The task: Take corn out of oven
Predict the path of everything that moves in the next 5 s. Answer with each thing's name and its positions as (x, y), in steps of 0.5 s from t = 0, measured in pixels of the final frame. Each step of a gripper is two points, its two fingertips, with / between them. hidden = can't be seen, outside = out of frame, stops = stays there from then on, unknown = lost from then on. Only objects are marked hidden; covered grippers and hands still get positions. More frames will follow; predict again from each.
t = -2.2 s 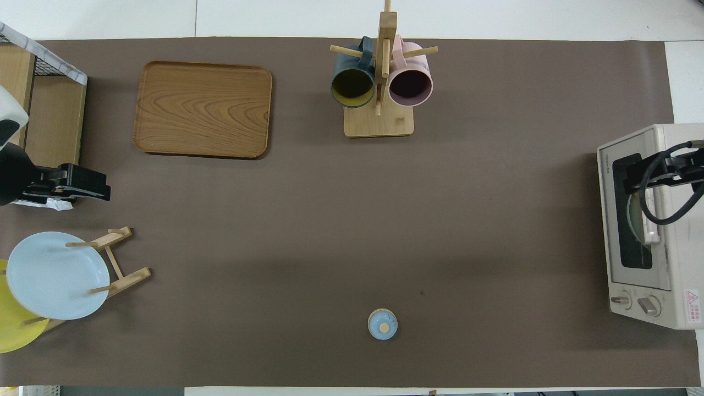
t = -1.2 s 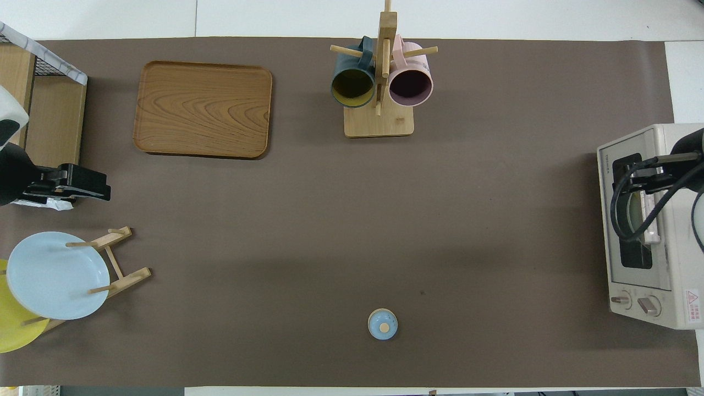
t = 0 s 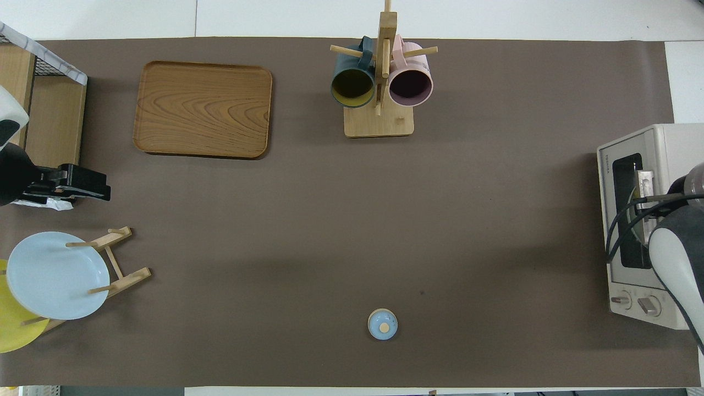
toaster oven door with glass window: (635, 208) (633, 208) (620, 208) (599, 210) (579, 213) (570, 215) stops
robot's right gripper: (654, 213)/(653, 213) (650, 214)/(649, 214) (620, 214)/(620, 214) (583, 214)/(582, 214) (541, 213)/(541, 213) (527, 212)/(527, 212) (536, 194)/(535, 194) (564, 207)/(546, 208) (587, 219)/(568, 218) (593, 225)/(574, 224) (591, 227)/(572, 226)

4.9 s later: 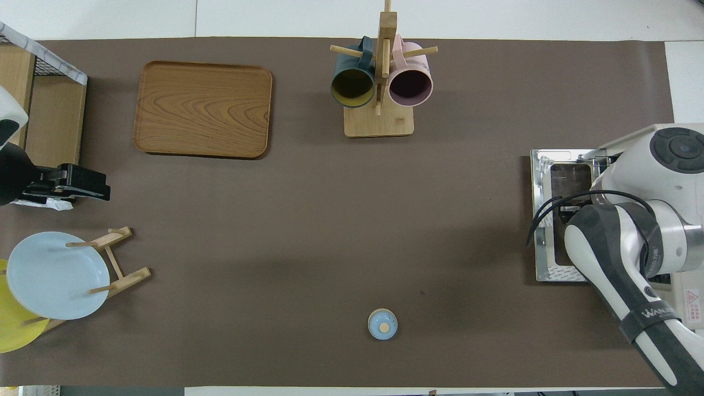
pale green plate: hidden hidden hidden hidden (459, 227) (377, 227) (368, 229) stops
yellow corn cob: hidden hidden hidden hidden (470, 227) (383, 230) (372, 231) stops
robot's left gripper: (102, 192)/(42, 196) (103, 192)/(43, 196) (102, 184)/(41, 191) (111, 171)/(52, 178) (109, 180)/(49, 186) (103, 181)/(41, 188) (99, 181)/(38, 189) (100, 182)/(39, 189) (173, 194)/(119, 194) (298, 224)/(250, 217) (379, 240)/(338, 230)
robot's right gripper: (591, 226)/(572, 225) (593, 227)/(585, 227) (563, 226)/(561, 226) (495, 219)/(493, 219) (408, 228)/(407, 228) (336, 228)/(335, 227) (331, 228)/(328, 227) (335, 219)/(319, 216) (423, 207)/(419, 206) (488, 234)/(488, 234) (507, 246)/(507, 246)

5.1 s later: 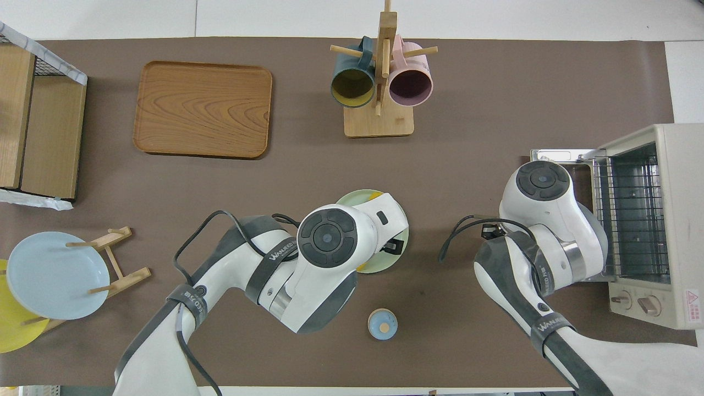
toaster oven door with glass window: (569, 215) (569, 215) (574, 214) (596, 210) (625, 208) (635, 208) stops
yellow corn cob: (370, 231) (370, 231) (370, 231) (370, 231) (361, 228) (299, 200) (211, 146) (193, 106) (196, 103) stops
robot's left gripper: (387, 240)/(346, 230) (389, 233)/(351, 220) (389, 234)/(352, 221) (387, 234)/(359, 224) (384, 230)/(362, 224) (311, 196)/(284, 195) (208, 134)/(184, 141) (200, 96)/(179, 103) (206, 98)/(184, 101) (209, 94)/(172, 99) (164, 87)/(121, 93)
robot's right gripper: (509, 248)/(509, 248) (522, 250)/(522, 250) (537, 252)/(537, 252) (597, 252)/(597, 252) (662, 261)/(661, 261) (670, 255)/(669, 255) (659, 233)/(635, 233) (667, 218)/(606, 217) (669, 193)/(607, 192) (672, 191)/(609, 192) (686, 190)/(622, 188)

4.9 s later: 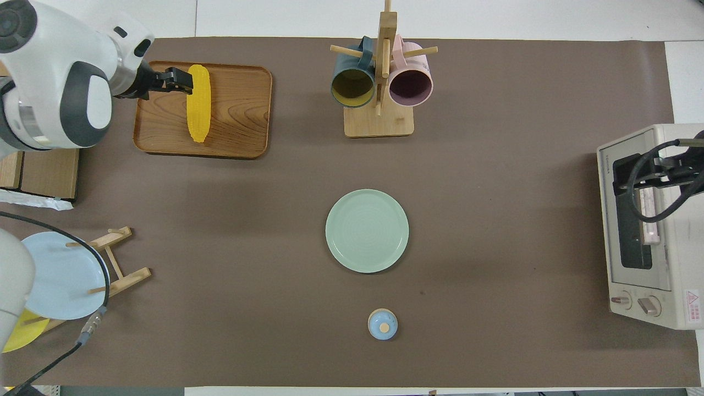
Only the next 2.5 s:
robot's left gripper: (186, 87)/(146, 93) (122, 103)/(71, 111) (64, 148)/(3, 159) (44, 189)/outside (51, 189)/outside (55, 181)/outside

